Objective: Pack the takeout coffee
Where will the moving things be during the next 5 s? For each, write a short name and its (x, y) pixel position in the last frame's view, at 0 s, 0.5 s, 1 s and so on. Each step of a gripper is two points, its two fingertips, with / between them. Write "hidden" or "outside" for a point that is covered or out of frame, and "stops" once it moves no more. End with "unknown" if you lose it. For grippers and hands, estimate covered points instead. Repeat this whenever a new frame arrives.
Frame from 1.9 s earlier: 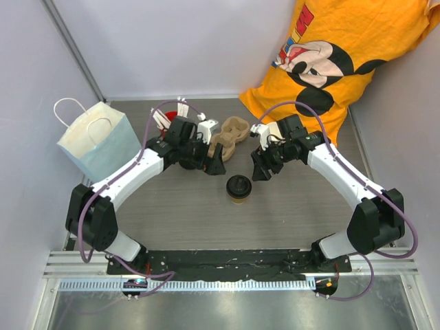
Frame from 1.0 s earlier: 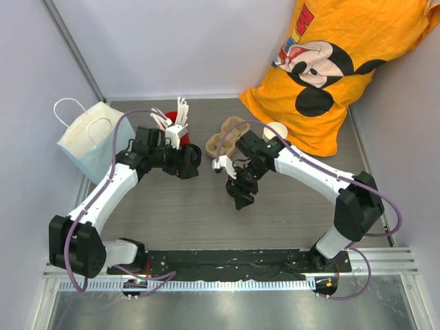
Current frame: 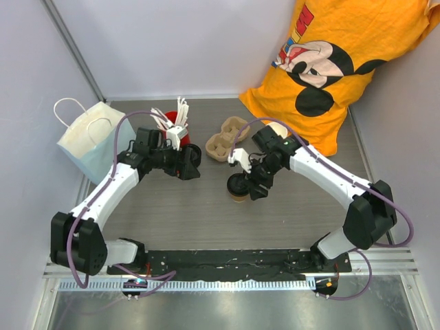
robot's left gripper: (185, 168)/(200, 175) (217, 168)/(229, 175) (233, 167)/(243, 174) (233, 173)/(243, 180) (228, 173)/(237, 182) (232, 170)/(237, 177) (234, 174)/(236, 178) (237, 176)/(237, 176) (233, 175)/(233, 175) (227, 175)/(240, 182) (221, 161)/(239, 170)
robot's right gripper: (252, 198)/(254, 186) (258, 199)/(263, 186) (250, 193)/(258, 184) (250, 187)/(259, 179) (251, 179)/(260, 171) (260, 172)/(269, 163) (263, 171)/(272, 160) (263, 172)/(272, 161) (263, 169)/(272, 158) stops

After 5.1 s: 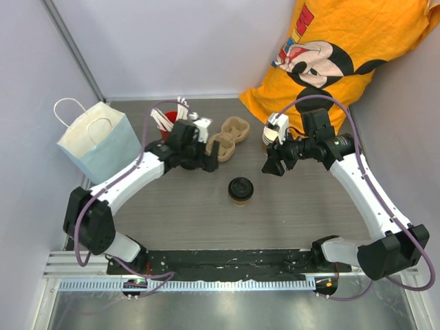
robot's left gripper: (198, 159)/(218, 166) (186, 169)/(204, 180) (206, 173)/(221, 189) (211, 172)/(226, 188) (214, 172)/(230, 188) (222, 180)/(235, 197) (216, 177)/(229, 193) (175, 159)/(194, 174) (156, 156)/(178, 170) (156, 158)/(178, 171) (156, 160)/(178, 173)
robot's right gripper: (262, 170)/(269, 160) (246, 193)/(250, 185) (248, 206)/(250, 198) (248, 209)/(251, 201) (250, 204)/(254, 196) (255, 190)/(261, 182) (252, 165)/(260, 158) (234, 177)/(241, 172) (233, 179)/(243, 176) (240, 179)/(254, 167) (242, 188)/(254, 173)

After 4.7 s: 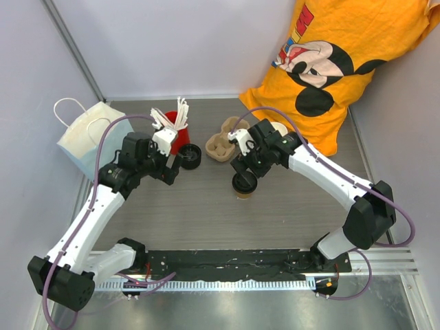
robot's left gripper: (156, 158)/(178, 171) (156, 161)/(178, 173) (156, 162)/(178, 174) (156, 162)/(178, 174) (156, 164)/(177, 176) (155, 164)/(177, 175) (174, 164)/(194, 176) (217, 155)/(232, 166) (234, 161)/(244, 170) (237, 170)/(245, 178) (234, 176)/(241, 185)
robot's right gripper: (243, 184)/(256, 170) (241, 190)/(252, 174) (239, 191)/(249, 175) (243, 194)/(246, 175) (243, 189)/(241, 168) (235, 179)/(241, 162) (238, 186)/(245, 175) (253, 211)/(256, 200) (250, 204)/(252, 196) (247, 202)/(249, 194) (247, 193)/(249, 185)

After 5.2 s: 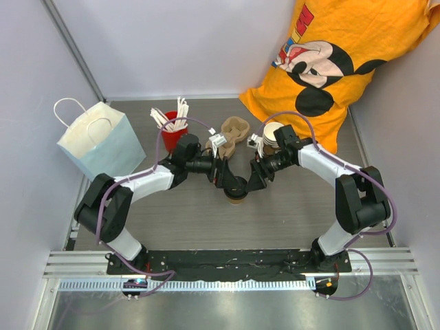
brown coffee cup with black lid: (236, 190) (236, 190) (236, 192) (236, 193) (235, 193) (235, 193) (235, 193) (235, 193) (236, 192) (237, 187) (250, 149)
robot's left gripper: (233, 175)/(241, 185) (230, 178)/(237, 189) (227, 183)/(234, 194) (215, 160)/(224, 172) (145, 126)/(170, 136) (115, 138)/(144, 141) (112, 140)/(141, 142) (113, 141)/(141, 142) (113, 141)/(141, 142) (108, 131)/(138, 135) (93, 119)/(125, 130)
robot's right gripper: (246, 190)/(250, 182) (249, 179)/(256, 170) (253, 173)/(263, 164) (245, 172)/(253, 161) (236, 193)/(240, 182) (232, 198)/(236, 188) (231, 198)/(234, 190) (231, 200)/(233, 193) (232, 197)/(232, 196) (234, 192)/(235, 191) (249, 151)/(249, 150)

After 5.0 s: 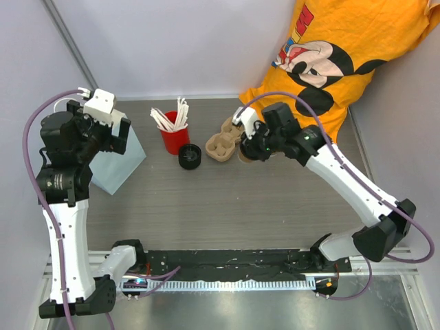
brown coffee cup with black lid: (250, 149) (251, 145) (254, 143) (257, 141) (257, 137) stops
light blue paper bag: (102, 144) (103, 145) (109, 154) (118, 164) (139, 180) (158, 192) (166, 200) stops
robot's left gripper: (93, 119)/(126, 130) (78, 119)/(104, 127) (98, 126)/(99, 127) (113, 144)/(114, 144) (134, 168)/(134, 168) (144, 170)/(144, 171) (141, 164)/(158, 192) (129, 153)/(151, 178) (124, 133)/(143, 158) (124, 121)/(137, 146) (129, 128)/(144, 154)
robot's right gripper: (248, 153)/(248, 152) (251, 149)/(251, 148) (254, 147)/(254, 146) (257, 144)/(258, 143) (258, 139)/(258, 138) stops

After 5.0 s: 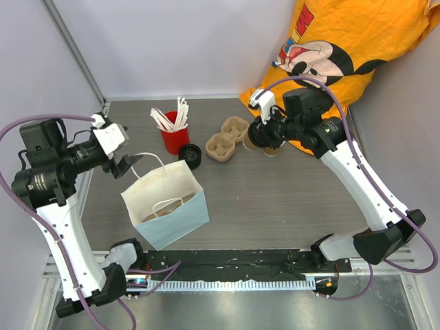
brown coffee cup with black lid: (257, 135) (258, 135) (258, 134) (260, 133) (262, 132) (265, 129) (270, 124) (271, 110) (248, 98) (223, 124) (219, 133)
light blue paper bag: (167, 203) (167, 203) (166, 200) (174, 195) (184, 189) (191, 182) (201, 172) (208, 165) stops
robot's left gripper: (129, 128)/(143, 154) (136, 135)/(143, 151) (153, 147)/(153, 147) (168, 161)/(168, 161) (183, 141)/(183, 142) (204, 132)/(204, 132) (206, 114)/(206, 114) (202, 109)/(207, 110) (183, 100)/(206, 106) (163, 118)/(184, 128) (174, 127)/(190, 136)
robot's right gripper: (257, 138)/(258, 137) (257, 138)/(258, 137) (258, 137)/(258, 137) (259, 137)/(260, 136) (261, 135)/(261, 135) (264, 132)/(264, 132) (268, 129)/(268, 128) (270, 110)/(270, 110) (253, 96)/(253, 96) (227, 122)/(227, 121) (222, 129)/(223, 129)

